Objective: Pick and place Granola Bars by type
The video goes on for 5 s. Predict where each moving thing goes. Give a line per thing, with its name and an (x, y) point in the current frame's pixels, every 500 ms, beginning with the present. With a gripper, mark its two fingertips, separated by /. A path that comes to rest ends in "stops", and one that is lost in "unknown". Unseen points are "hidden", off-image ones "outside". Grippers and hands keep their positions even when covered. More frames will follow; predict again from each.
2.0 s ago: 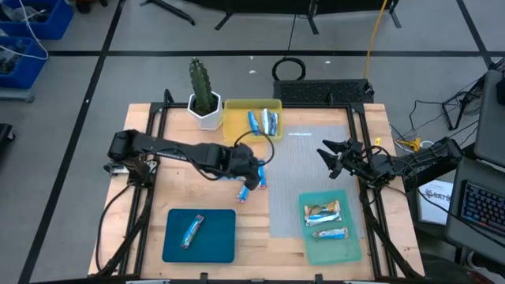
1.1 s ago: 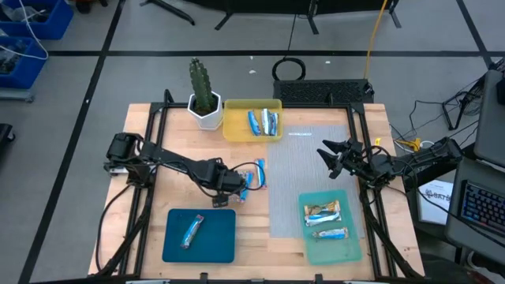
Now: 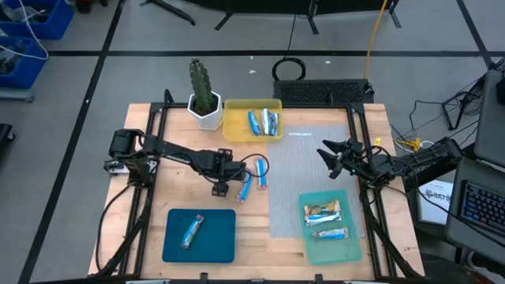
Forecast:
blue granola bar with gold ends: (233, 177) (233, 177) (233, 177) (233, 172) (236, 162) (248, 146) (257, 130) (259, 123) (258, 123) (258, 128) (259, 136)
robot's left gripper: (229, 164)/(226, 183) (227, 165)/(224, 184) (225, 174)/(223, 183) (223, 176)/(223, 177) (232, 164)/(232, 164) (248, 151)/(248, 152) (261, 135)/(261, 135) (264, 128)/(264, 128) (264, 129)/(264, 130) (264, 135)/(264, 135) (264, 147)/(264, 147)
robot's right gripper: (318, 149)/(323, 141) (318, 149)/(323, 141) (318, 149)/(323, 141) (318, 149)/(323, 141) (318, 149)/(323, 141) (318, 149)/(323, 141) (320, 148)/(323, 140) (329, 161)/(325, 149) (321, 142)/(322, 127) (311, 132)/(314, 115) (281, 135)/(284, 117)

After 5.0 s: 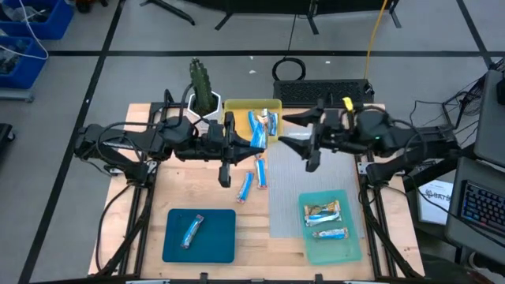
blue granola bar with gold ends: (259, 136) (259, 136) (259, 137) (265, 141) (274, 145) (293, 159) (315, 187) hidden hidden hidden hidden
robot's left gripper: (264, 147)/(264, 147) (263, 143)/(263, 143) (264, 145)/(264, 145) (264, 141)/(264, 144) (259, 129)/(262, 145) (257, 118)/(263, 143) (256, 117)/(263, 142) (255, 112)/(264, 135) (255, 114)/(263, 138) stops
robot's right gripper: (281, 135)/(284, 117) (264, 145)/(268, 121) (257, 139)/(260, 123) (260, 130)/(260, 128) (267, 134)/(267, 134) (291, 152)/(291, 151) (310, 182)/(310, 181) (324, 205)/(324, 205) (327, 213)/(327, 212) (324, 220)/(324, 220) (322, 226)/(322, 225)

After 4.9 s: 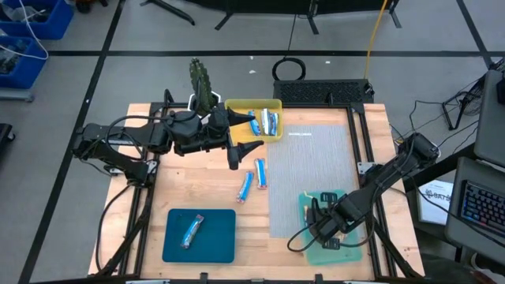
robot's right gripper: (323, 225)/(323, 224) (323, 226)/(323, 226) (321, 230)/(320, 230) (323, 233)/(320, 227) (326, 236)/(320, 224) (327, 244)/(319, 231) (312, 215)/(307, 199) (314, 186)/(314, 172) (326, 196)/(322, 183) stops

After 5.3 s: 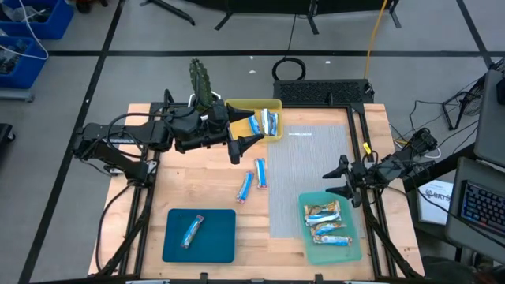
blue granola bar with red ends: (245, 187) (245, 187) (245, 187) (245, 187) (245, 187) hidden hidden hidden hidden (236, 183) (218, 190)
robot's left gripper: (255, 111)/(264, 133) (255, 111)/(264, 132) (244, 127)/(256, 144) (236, 158)/(252, 169) (238, 176)/(255, 187) (236, 183)/(253, 191) (239, 184)/(255, 192) (245, 187)/(253, 190) (249, 190)/(249, 190) (243, 184)/(243, 184) (220, 193)/(220, 193)

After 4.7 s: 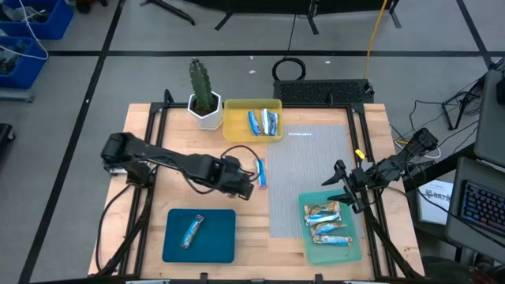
blue granola bar with red ends: (236, 183) (212, 196) (197, 215) hidden hidden hidden hidden (198, 239) stops
robot's left gripper: (237, 184)/(237, 184) (212, 198)/(212, 198) (200, 216)/(200, 216) (205, 232)/(205, 232) (201, 236)/(201, 236) (196, 239)/(201, 240) (189, 238)/(208, 240) (196, 207)/(217, 208) (218, 178)/(237, 176) (243, 173)/(262, 172) (248, 173)/(267, 171)

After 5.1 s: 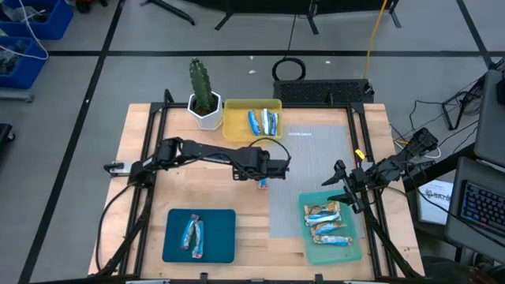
blue granola bar with red ends: (261, 174) (261, 174) (261, 174) (261, 174) (261, 175) (261, 177) (261, 179) (244, 177) (226, 189) (209, 212) (206, 222)
robot's left gripper: (250, 173)/(268, 171) (249, 176)/(267, 174) (248, 177)/(266, 175) (249, 177)/(264, 176) (252, 178)/(261, 177) (255, 182)/(257, 182) (257, 185)/(258, 185) (243, 185)/(243, 185) (227, 199)/(227, 199) (207, 223)/(207, 223) (205, 230)/(206, 230)

